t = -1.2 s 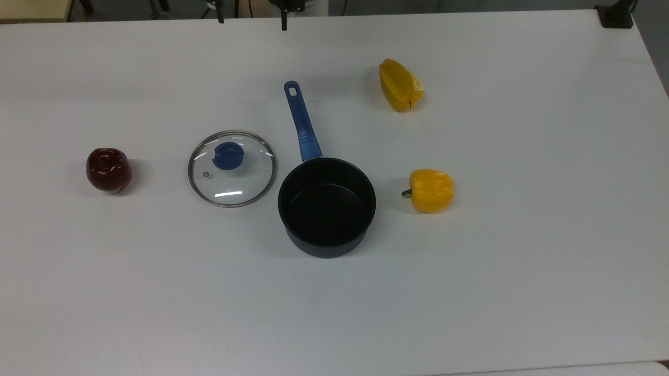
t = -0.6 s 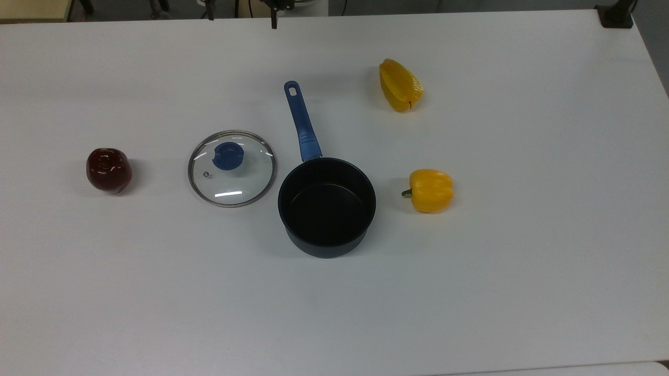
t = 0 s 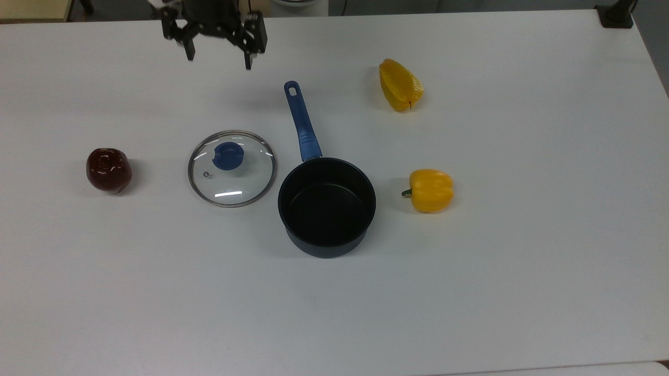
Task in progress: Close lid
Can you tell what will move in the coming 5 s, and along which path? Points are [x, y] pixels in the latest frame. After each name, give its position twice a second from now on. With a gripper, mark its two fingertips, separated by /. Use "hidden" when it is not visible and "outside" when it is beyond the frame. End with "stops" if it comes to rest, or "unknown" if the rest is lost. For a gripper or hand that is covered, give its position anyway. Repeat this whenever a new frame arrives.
glass lid with blue knob: [232, 168] [232, 168] [232, 168] [232, 168] [232, 168] [232, 168] [231, 169] [222, 160] [237, 154] [295, 174] [324, 194]
gripper: [194, 58]/[246, 66] [204, 110]/[251, 115] [193, 147]/[239, 150] [192, 149]/[238, 149] [197, 152]/[244, 153] [202, 155]/[247, 157] [209, 158]/[244, 160] [210, 157]/[239, 159] [200, 140]/[235, 143] [290, 161]/[326, 159] [307, 186]/[341, 183]

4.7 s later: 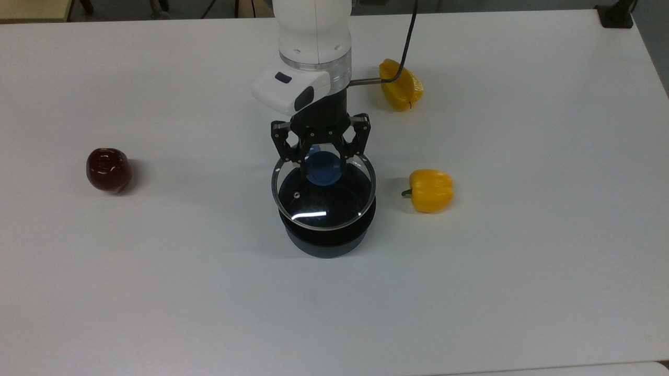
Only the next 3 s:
glass lid with blue knob: [324, 186] [324, 200] [322, 200] [329, 201] stops
gripper: [306, 175]/[341, 172] [307, 190]/[341, 187] [304, 191]/[337, 188] [315, 190]/[348, 188] [313, 197]/[346, 195] [304, 193]/[354, 191] [279, 155]/[332, 155]

